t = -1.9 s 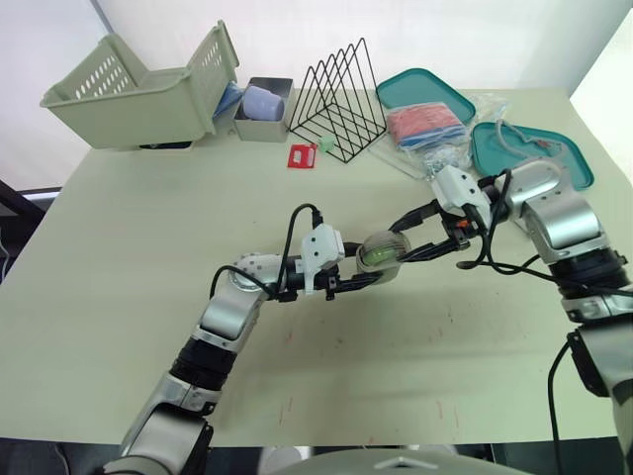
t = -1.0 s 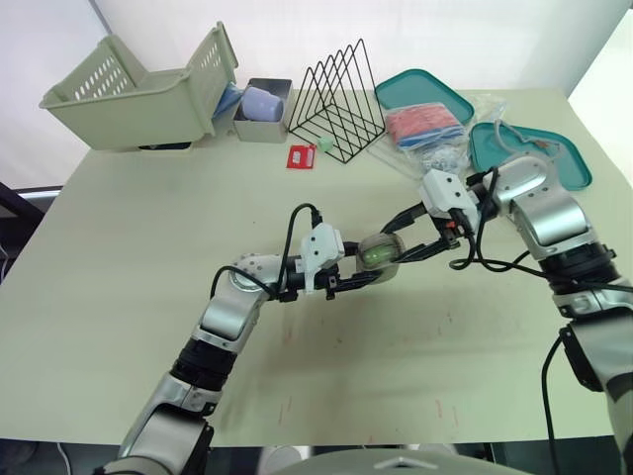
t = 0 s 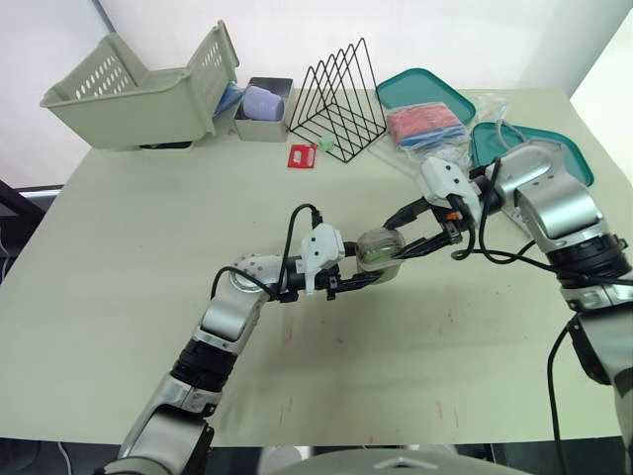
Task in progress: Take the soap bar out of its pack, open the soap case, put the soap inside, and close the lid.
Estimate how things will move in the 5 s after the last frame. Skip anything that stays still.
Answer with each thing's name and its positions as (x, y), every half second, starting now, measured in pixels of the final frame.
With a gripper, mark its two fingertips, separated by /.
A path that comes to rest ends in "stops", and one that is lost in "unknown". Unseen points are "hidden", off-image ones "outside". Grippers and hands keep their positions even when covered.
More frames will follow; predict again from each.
right gripper: (382, 228)/(392, 257) (385, 228)/(394, 258) (385, 230)/(394, 259) (382, 231)/(391, 260) (380, 231)/(390, 259) (379, 229)/(389, 257) (379, 229)/(389, 256) (388, 229)/(400, 263) (400, 231)/(413, 271) (412, 209)/(415, 226) (405, 224)/(407, 228)

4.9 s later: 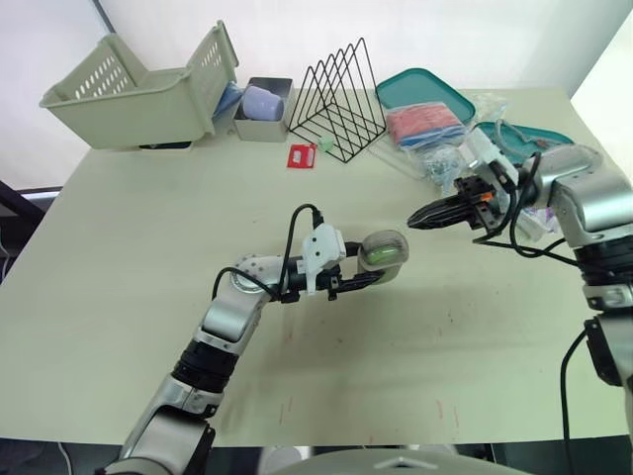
right gripper: (407, 222)/(408, 226) (401, 236)/(403, 239) (400, 236)/(402, 239) (396, 236)/(398, 239) (389, 237)/(391, 241) (383, 238)/(385, 242) (400, 232)/(402, 236) (413, 229)/(414, 233) (410, 236)/(412, 240) (408, 243)/(409, 247) (403, 242)/(405, 245)

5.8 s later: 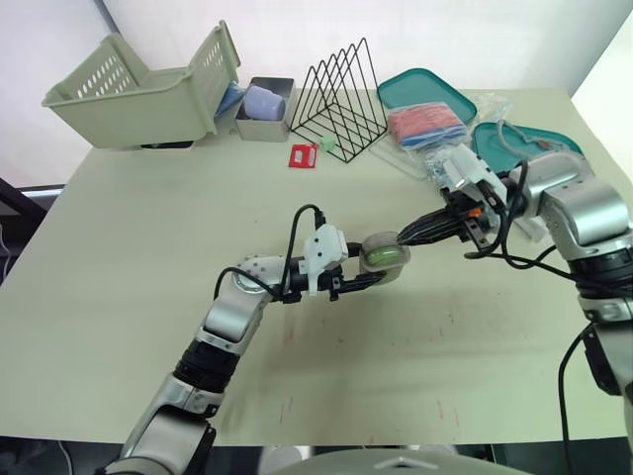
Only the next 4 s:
translucent gray soap case: (382, 261) (381, 261) (381, 261) (380, 262) (380, 263) (379, 267) (378, 279) (377, 292) (377, 302)
translucent gray soap case lid: (386, 249) (385, 250) (385, 250) (384, 251) (383, 251) (381, 253) (378, 260) (375, 267) (372, 272)
green soap bar: (382, 259) (381, 259) (381, 259) (380, 259) (380, 260) (379, 263) (378, 278) (377, 292) (377, 304)
left gripper: (388, 273)/(383, 248) (387, 273)/(382, 248) (386, 272)/(381, 248) (386, 273)/(381, 248) (385, 274)/(380, 249) (384, 277)/(379, 254) (382, 285)/(378, 271) (380, 293)/(376, 288) (379, 300)/(375, 302)
right gripper: (396, 238)/(398, 242) (393, 240)/(395, 244) (390, 241)/(391, 245) (397, 238)/(400, 250) (421, 231)/(424, 260) (440, 226)/(444, 270) (438, 233)/(443, 279) (437, 241)/(442, 288) (435, 246)/(441, 296)

